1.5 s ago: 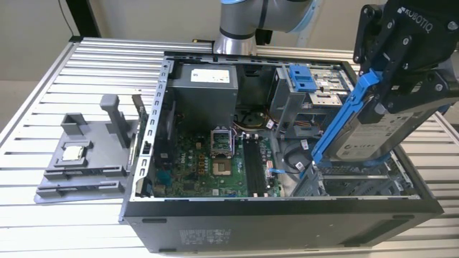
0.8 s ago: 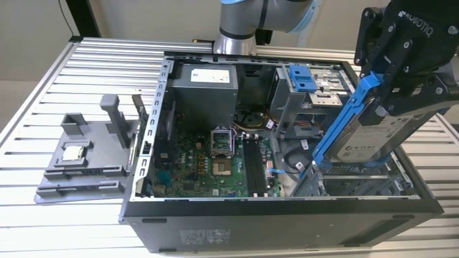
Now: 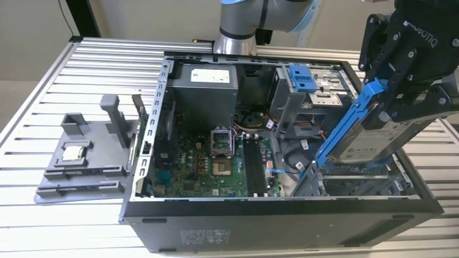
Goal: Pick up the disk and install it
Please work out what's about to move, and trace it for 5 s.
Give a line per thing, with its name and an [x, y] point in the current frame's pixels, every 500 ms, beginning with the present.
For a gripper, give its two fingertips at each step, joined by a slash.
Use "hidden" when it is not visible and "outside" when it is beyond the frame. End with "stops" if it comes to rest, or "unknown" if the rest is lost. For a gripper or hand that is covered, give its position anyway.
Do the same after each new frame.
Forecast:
hard disk in blue caddy: [383, 129] [384, 133] [385, 136] [385, 139] [384, 140] [383, 140] [383, 140] [382, 142] [380, 144] [379, 146] [376, 150]
gripper: [370, 120]/[370, 120] [374, 122]/[374, 122] [373, 129]/[373, 129] [370, 133]/[370, 133] [368, 138]/[368, 138] [368, 138]/[368, 138] [366, 137]/[366, 137] [365, 141]/[365, 141] [362, 145]/[362, 145] stops

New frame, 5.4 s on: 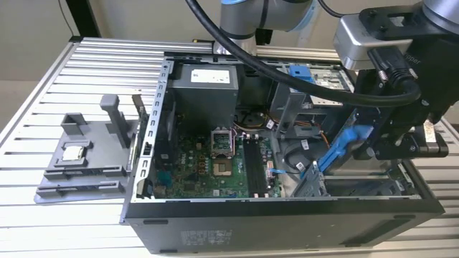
hard disk in blue caddy: [372, 155] [352, 172] [340, 182] stops
gripper: [355, 119]/[377, 171] [354, 118]/[378, 171] [356, 116]/[379, 170] [358, 113]/[382, 167] [358, 112]/[382, 166] [361, 116]/[387, 170] [369, 121]/[399, 174] [373, 122]/[404, 175] [383, 152]/[383, 152] stops

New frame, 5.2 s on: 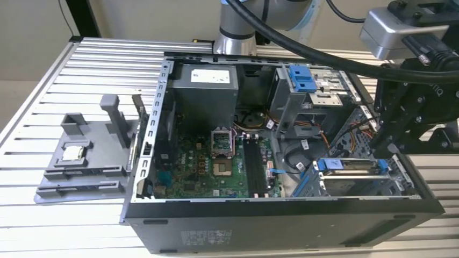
gripper: [374, 123]/[404, 174] [373, 122]/[404, 174] [375, 122]/[406, 174] [376, 123]/[407, 173] [374, 119]/[402, 167] [371, 116]/[398, 161] [370, 113]/[396, 156] [374, 112]/[400, 154] stops

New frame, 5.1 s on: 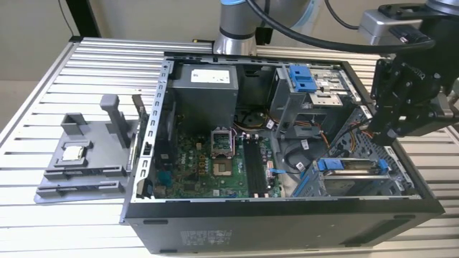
gripper: [374, 115]/[402, 154] [372, 112]/[398, 149] [372, 112]/[399, 147] [374, 112]/[401, 146] [373, 114]/[400, 147] [372, 115]/[399, 149] [372, 116]/[398, 149] [381, 137]/[381, 137] [381, 137]/[381, 137] [380, 138]/[380, 138] [377, 143]/[377, 143]

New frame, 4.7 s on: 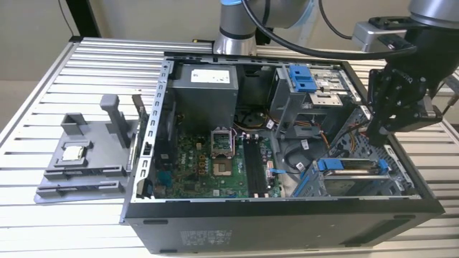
gripper: [379, 140]/[379, 140] [376, 145]/[376, 145] [375, 149]/[375, 149] [376, 151]/[376, 151] [375, 152]/[375, 152] [372, 154]/[372, 154] [369, 149]/[369, 149] [370, 153]/[370, 153] [371, 155]/[371, 155] stops

